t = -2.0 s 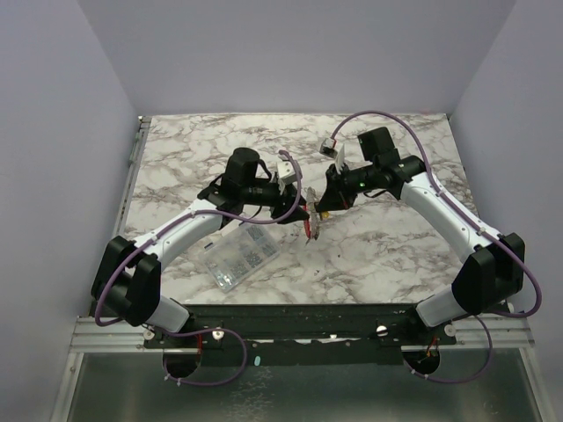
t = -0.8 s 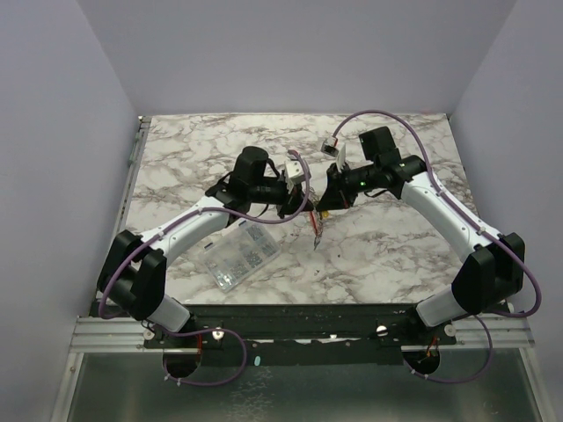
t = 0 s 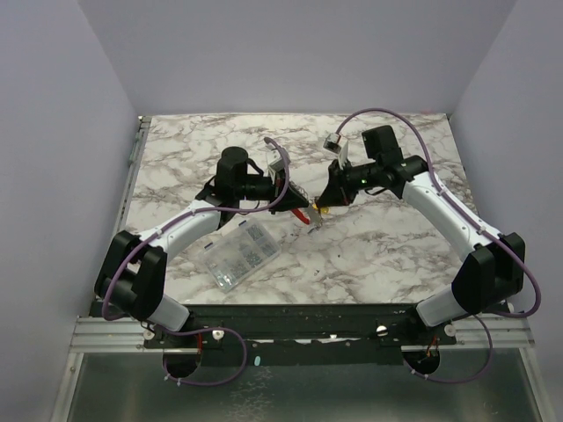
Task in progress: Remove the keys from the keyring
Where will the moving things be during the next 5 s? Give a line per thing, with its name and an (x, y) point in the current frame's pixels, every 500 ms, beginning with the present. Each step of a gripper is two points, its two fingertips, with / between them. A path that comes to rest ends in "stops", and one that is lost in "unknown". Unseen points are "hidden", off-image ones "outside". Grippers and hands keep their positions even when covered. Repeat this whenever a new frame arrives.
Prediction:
metal keyring holder with red handle: (304, 206) (307, 205) (318, 213) (318, 216) (319, 213) (320, 213) (316, 210) (314, 207) (318, 208) stops
key with blue tag: (313, 229) (315, 229) (325, 234) (314, 236) (314, 234) (319, 236) stops
key with black tag: (318, 224) (320, 223) (327, 235) (325, 231) (326, 232) (327, 230) (329, 228) stops
robot's left gripper: (308, 202)/(308, 202) (307, 200)/(308, 200) (310, 199)/(312, 206) (313, 194)/(316, 206) (318, 199)/(321, 212) (321, 206)/(321, 207) (317, 201)/(317, 202) (315, 200)/(315, 200) (314, 199)/(314, 200) (314, 196)/(318, 206) (318, 195)/(321, 207)

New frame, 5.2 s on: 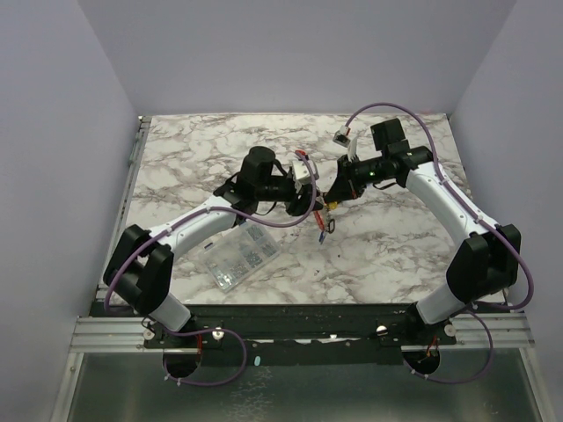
metal keyring holder with red handle: (321, 212) (324, 211) (322, 210) (319, 204) (315, 198) (310, 191) (307, 186) (313, 189) (372, 242) stops
key with yellow tag: (333, 205) (332, 206) (332, 206) (333, 205) (332, 205) (332, 204) (336, 203) (347, 204) (393, 224) (406, 221) (422, 222)
key with blue tag: (322, 236) (324, 233) (321, 234) (323, 228) (323, 225) (319, 221) (317, 215) (329, 213) (383, 243) stops
key with black tag: (331, 226) (330, 224) (330, 224) (329, 221) (328, 220) (325, 216) (324, 210) (336, 208) (396, 222) stops
robot's left gripper: (320, 195)/(323, 206) (322, 200)/(323, 206) (323, 203)/(323, 203) (321, 199)/(321, 199) (318, 198)/(318, 198) (316, 197)/(316, 197) (311, 194)/(311, 194) (311, 190)/(311, 190) (301, 179)/(301, 180) stops
robot's right gripper: (325, 199)/(326, 199) (324, 200)/(324, 200) (324, 201)/(324, 200) (328, 199)/(328, 198) (328, 199)/(328, 198) (327, 198)/(328, 197) (328, 196)/(329, 195) (346, 197)/(346, 196) (390, 217)/(391, 217) (393, 212)/(393, 212) (420, 217)/(421, 217)

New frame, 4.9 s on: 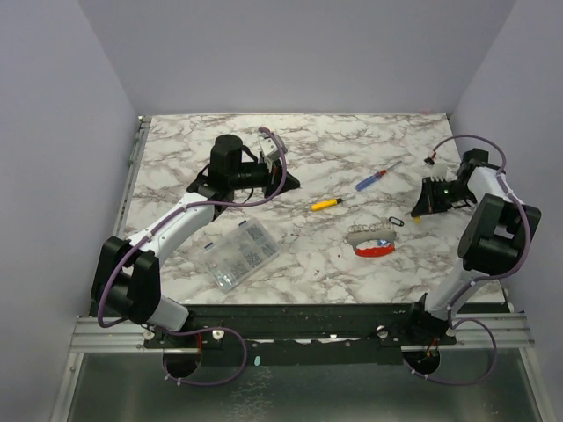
metal keyring holder with red handle: (372, 242) (372, 242) (372, 242) (372, 242) (372, 242) (373, 239) (366, 234) (348, 234) (348, 234) (345, 234) (342, 237)
key with yellow tag: (416, 219) (431, 225) (435, 225) (436, 225) (436, 225) (436, 225) (436, 225) (436, 225) hidden hidden hidden
key with blue tag: (383, 243) (383, 243) (383, 243) (383, 243) (383, 243) (378, 239) (369, 235) (362, 236) hidden hidden hidden
robot's left gripper: (300, 183)/(300, 183) (300, 184)/(300, 184) (299, 184)/(299, 184) (298, 187)/(298, 187) (286, 171)/(290, 176) (271, 171)/(283, 184) (272, 175)/(284, 188) (297, 192)/(307, 206) (287, 183)/(297, 194) stops
robot's right gripper: (413, 214)/(414, 214) (422, 222)/(428, 221) (421, 218)/(437, 217) (421, 215)/(442, 212) (412, 204)/(430, 198) (386, 239)/(400, 231) (369, 250)/(379, 244) (368, 236)/(375, 224) (357, 253)/(359, 239) (352, 250)/(353, 235) (350, 251)/(351, 245)

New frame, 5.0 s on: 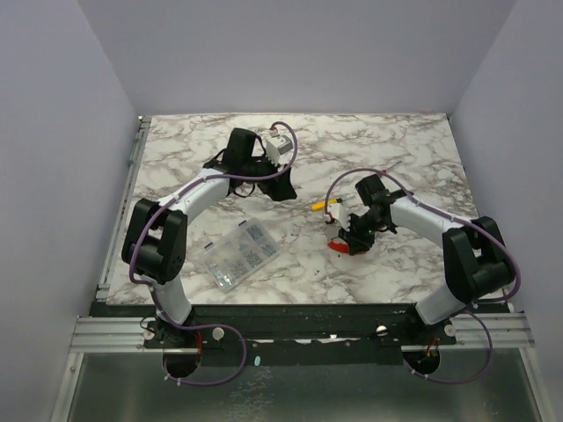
metal keyring holder with red handle: (342, 237) (333, 233) (331, 235) (335, 240) (356, 273) (350, 256) (342, 242) (352, 258) (347, 261) (353, 268) (349, 256)
key with blue tag: hidden (355, 249) (345, 252) (352, 255) (374, 294) (369, 274) (369, 259) (367, 280) (360, 270) (374, 295) (373, 277)
key with black tag: hidden (369, 233) (355, 239) (333, 251) (360, 293) (361, 277) (364, 260) (369, 291) (357, 283) (364, 295) (359, 281)
robot's left gripper: (286, 184)/(297, 196) (289, 198)/(294, 220) (317, 216)/(313, 240) (326, 235)/(326, 236) (345, 263)/(344, 264) (342, 256)/(342, 256) (329, 228)/(330, 228) (345, 249)/(345, 250) (338, 254)/(338, 255) (350, 269)/(350, 270) (335, 238)/(335, 238)
robot's right gripper: (350, 251)/(350, 245) (341, 245)/(342, 240) (333, 240)/(333, 236) (341, 220)/(341, 214) (357, 192)/(362, 182) (357, 197)/(363, 187) (359, 199)/(365, 190) (358, 205)/(362, 198) (354, 233)/(355, 231) (354, 221)/(356, 219) (361, 213)/(363, 212)

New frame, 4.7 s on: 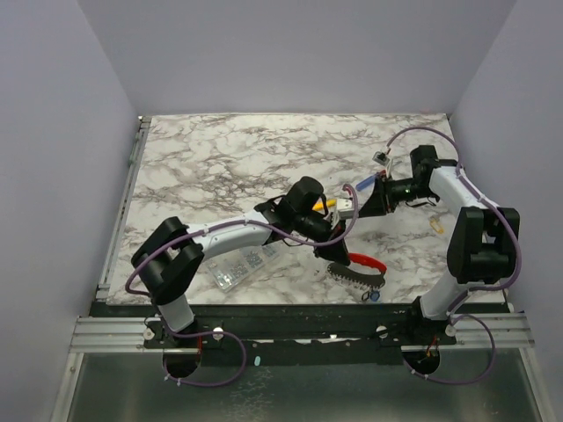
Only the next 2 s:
metal keyring holder with red handle: (357, 270) (343, 247) (334, 234) (332, 236) (331, 237)
key with blue tag: (374, 295) (372, 265) (371, 246) stops
key with black tag: (366, 296) (354, 272) (347, 257) stops
robot's left gripper: (350, 261)/(350, 262) (328, 228)/(329, 228) (309, 207)/(319, 213) (247, 153)/(267, 159) (189, 166)/(214, 167)
robot's right gripper: (357, 215)/(359, 213) (363, 213)/(366, 211) (369, 201)/(377, 196) (384, 188)/(399, 178) (398, 182)/(417, 180)

